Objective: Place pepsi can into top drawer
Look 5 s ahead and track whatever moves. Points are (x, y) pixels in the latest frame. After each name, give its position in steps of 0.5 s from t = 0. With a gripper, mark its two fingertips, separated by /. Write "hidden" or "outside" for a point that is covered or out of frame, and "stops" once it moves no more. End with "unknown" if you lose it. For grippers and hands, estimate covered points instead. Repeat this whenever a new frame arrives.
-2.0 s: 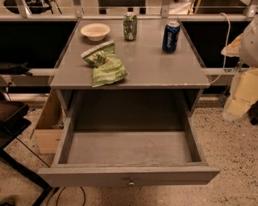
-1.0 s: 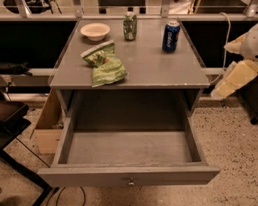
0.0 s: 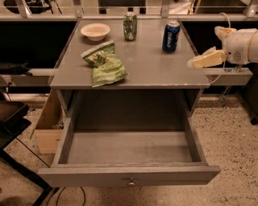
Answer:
blue pepsi can: (171, 37) (171, 37) (171, 37) (171, 37) (171, 37) (171, 37) (171, 37) (171, 37) (168, 37) (170, 34) (183, 27)
robot gripper: (189, 64)/(216, 29) (186, 59)/(216, 26) (181, 57)/(209, 27) (162, 51)/(186, 27) (159, 38)/(184, 17) (160, 29)/(188, 9) (160, 30)/(188, 10) (157, 35)/(180, 21) (157, 35)/(171, 25) (162, 31)/(170, 24) (174, 23)/(183, 16)

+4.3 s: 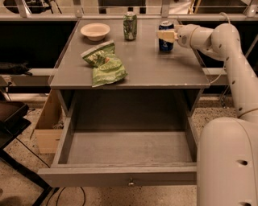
blue pepsi can: (166, 37) (179, 29) (191, 22) (203, 17) (205, 44) (183, 83) (176, 98) (172, 102) (174, 115) (175, 133) (170, 146)
robot gripper: (158, 34)/(166, 27) (170, 25)/(179, 19) (182, 17)/(192, 10) (193, 11)/(204, 4) (194, 41)/(204, 32) (174, 83)/(183, 71) (167, 99)/(176, 85) (164, 104)/(172, 90) (168, 118)/(173, 103) (169, 137)/(173, 120) (164, 150)/(168, 132)

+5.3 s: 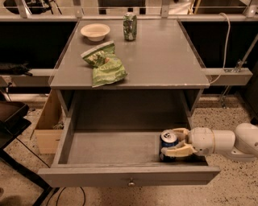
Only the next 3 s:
robot gripper: (162, 151)/(167, 132) (162, 149)/(167, 131) (165, 153)/(167, 128) (169, 161)/(168, 123) (189, 158)/(180, 114) (216, 150)/(198, 103) (243, 142)/(216, 91)

